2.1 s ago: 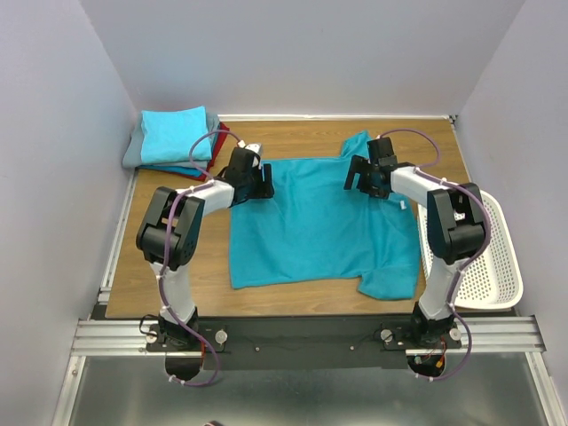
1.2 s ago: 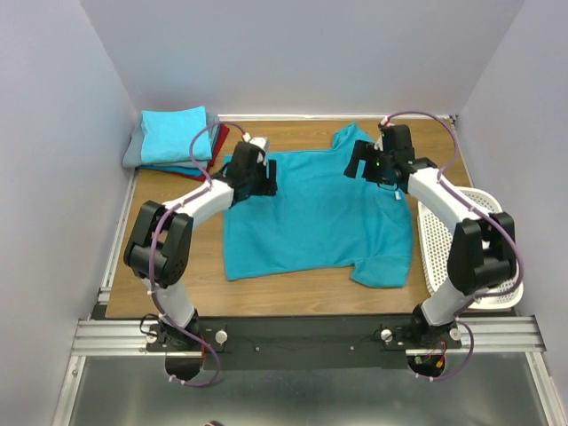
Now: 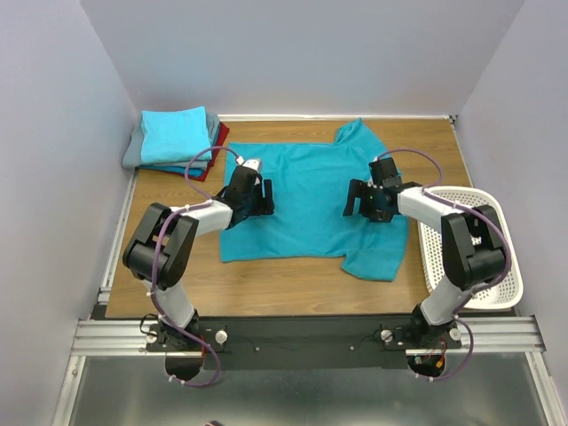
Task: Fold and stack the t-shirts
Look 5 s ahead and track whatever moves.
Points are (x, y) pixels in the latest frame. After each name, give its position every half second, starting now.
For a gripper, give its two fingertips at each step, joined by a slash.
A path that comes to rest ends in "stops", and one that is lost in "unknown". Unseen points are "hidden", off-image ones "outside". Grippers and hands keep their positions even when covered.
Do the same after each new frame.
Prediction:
teal t-shirt: (319, 201) (317, 192) (317, 185) stops
robot's left gripper: (253, 206)/(272, 206) (255, 187)/(274, 188) (230, 187)/(250, 185) (214, 227)/(227, 223) (219, 242)/(227, 240) (220, 241)/(228, 239) (222, 241)/(227, 240) (226, 239)/(226, 239) (223, 211)/(223, 211) stops
robot's right gripper: (345, 214)/(370, 219) (338, 196)/(362, 201) (341, 191)/(366, 196) (345, 198)/(369, 203) (346, 202)/(371, 207) (348, 207)/(373, 211) (349, 211)/(374, 215) (349, 212)/(374, 216) (349, 224)/(373, 228) (350, 248)/(376, 252) (359, 253)/(386, 258)

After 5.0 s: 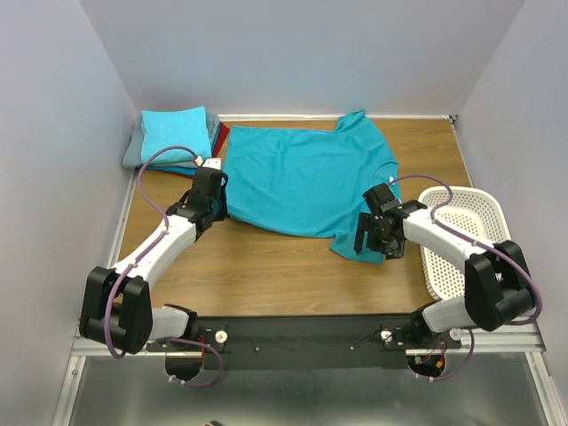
robot's left gripper: (221, 209)/(221, 209) (221, 209)/(221, 209) (221, 209)/(221, 209) (221, 209)/(221, 209) (221, 209)/(221, 209) (221, 210)/(221, 210) (222, 210)/(222, 210) (223, 214)/(223, 214) (229, 209)/(229, 209) (227, 202)/(227, 202) (223, 194)/(223, 194)
robot's right gripper: (359, 252)/(385, 257) (372, 260)/(374, 260) (371, 240)/(376, 241) (365, 233)/(388, 238) (364, 267)/(378, 271) (364, 269)/(374, 272) (369, 272)/(369, 272) (374, 277)/(374, 277) (372, 234)/(372, 234) (371, 197)/(371, 197) (375, 178)/(375, 178)

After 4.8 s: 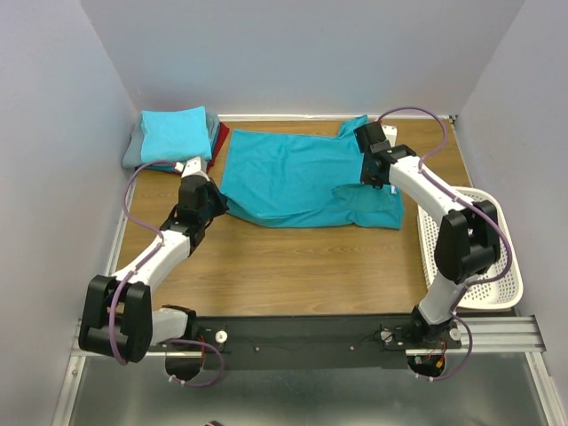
robot's left gripper: (225, 197)/(225, 197) (221, 191)/(221, 191) (224, 185)/(224, 185) (223, 185)/(223, 185) (224, 184)/(224, 184) (217, 171)/(237, 165) (245, 189)/(264, 186) (237, 197)/(255, 192) (237, 197)/(256, 193) (247, 176)/(267, 175) (260, 186)/(279, 186)
robot's right gripper: (373, 182)/(373, 182) (376, 171)/(376, 171) (373, 166)/(373, 166) (375, 167)/(375, 167) (375, 164)/(375, 164) (370, 177)/(397, 179) (380, 213)/(405, 216) (385, 213)/(406, 217) (389, 213)/(408, 217) (379, 205)/(401, 210) (358, 187)/(379, 192)

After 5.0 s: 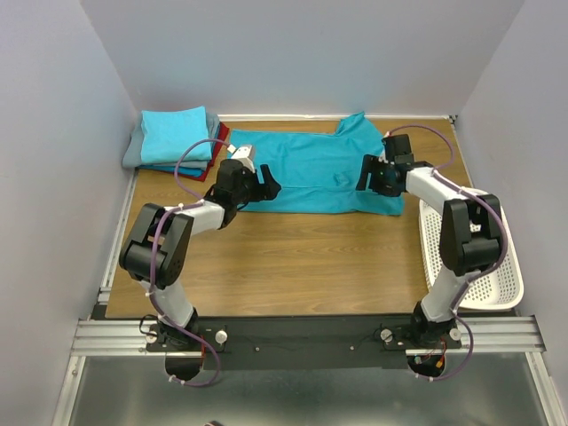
teal t-shirt: (313, 170) (314, 172) (316, 177) (320, 196) (321, 204) (321, 204) (319, 215) (318, 227) (317, 231) stops
robot's left gripper: (260, 187)/(279, 186) (256, 202)/(276, 201) (252, 207)/(272, 206) (256, 227)/(276, 224) (260, 211)/(282, 209) (268, 217)/(291, 217) (263, 229)/(284, 228) (259, 253)/(281, 250) (242, 214)/(267, 209) (229, 206)/(255, 203) (227, 207)/(253, 204)
robot's right gripper: (357, 188)/(377, 192) (349, 197)/(369, 201) (351, 206)/(370, 211) (353, 230)/(373, 236) (355, 216)/(377, 222) (350, 214)/(372, 219) (349, 225)/(370, 230) (349, 244)/(371, 249) (351, 182)/(376, 188) (363, 160)/(381, 163) (363, 163)/(375, 165)

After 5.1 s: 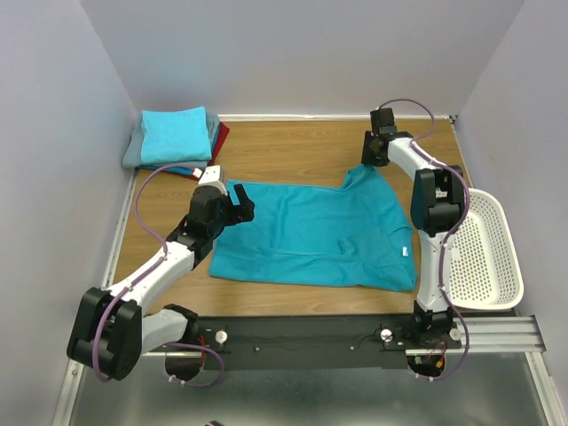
teal t-shirt: (317, 233) (317, 233) (317, 233) (317, 233) (317, 233) (317, 233) (316, 221) (313, 200) (313, 204) (312, 209) (312, 213)
robot's left gripper: (226, 207)/(252, 204) (225, 183)/(249, 178) (223, 172)/(236, 170) (222, 181)/(233, 179) (226, 180)/(232, 179) (232, 180)/(232, 180) (231, 156)/(231, 156) (230, 155)/(230, 155) (228, 170)/(228, 170) (225, 179)/(225, 179) (223, 188)/(223, 188)
robot's right gripper: (365, 163)/(374, 164) (369, 164)/(371, 164) (369, 165)/(371, 165) (368, 166)/(369, 166) (368, 166)/(368, 166) (368, 166)/(368, 166) (369, 139)/(369, 139) (373, 147)/(373, 147) (382, 164)/(382, 164) (385, 184)/(385, 184) (387, 203)/(387, 203)

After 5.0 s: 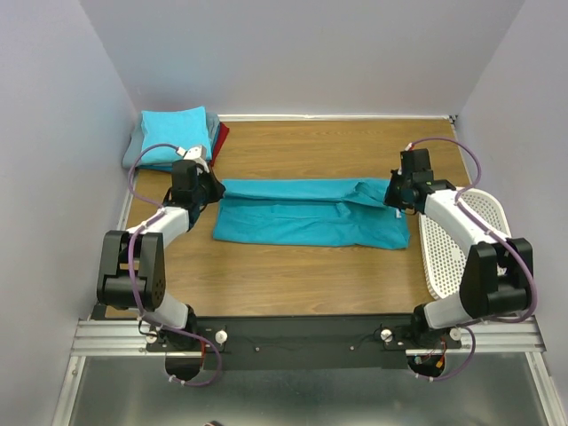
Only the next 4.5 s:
robot's left gripper: (223, 187)/(223, 187) (222, 195)/(222, 195) (205, 189)/(220, 185) (229, 178)/(245, 176) (245, 179)/(260, 178) (247, 190)/(262, 189) (244, 206)/(258, 205) (243, 199)/(257, 198) (259, 191)/(273, 191) (259, 196)/(273, 196)
robot's right gripper: (387, 202)/(387, 202) (388, 210)/(388, 210) (380, 204)/(402, 211) (373, 185)/(395, 191) (358, 186)/(378, 191) (352, 199)/(372, 204) (345, 212)/(365, 215) (343, 217)/(364, 220) (347, 189)/(368, 192) (350, 208)/(371, 211)

